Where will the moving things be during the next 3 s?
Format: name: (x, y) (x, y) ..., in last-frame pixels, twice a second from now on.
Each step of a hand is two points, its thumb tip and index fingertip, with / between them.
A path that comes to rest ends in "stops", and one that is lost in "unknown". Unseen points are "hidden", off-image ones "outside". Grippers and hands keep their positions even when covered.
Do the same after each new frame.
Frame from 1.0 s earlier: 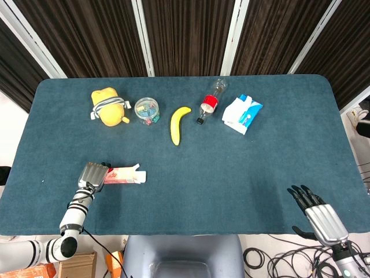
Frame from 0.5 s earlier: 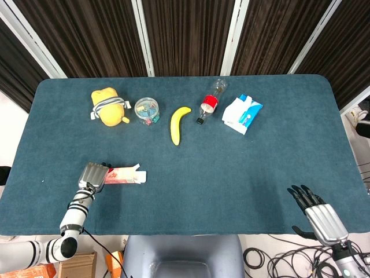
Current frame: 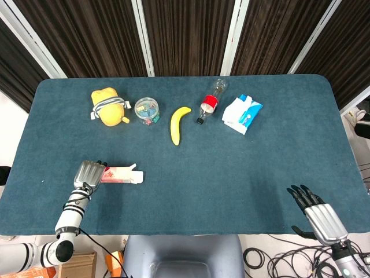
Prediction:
pink toothpaste box: (117, 174) (79, 163) (77, 162) (68, 147) (86, 156) (110, 180) (113, 187)
left robot hand: (99, 181)/(106, 164) (79, 169)/(80, 153) (81, 168)/(82, 152) (70, 153)/(71, 137) (74, 163)/(78, 146) (91, 186)/(97, 170) (92, 197)/(100, 173)

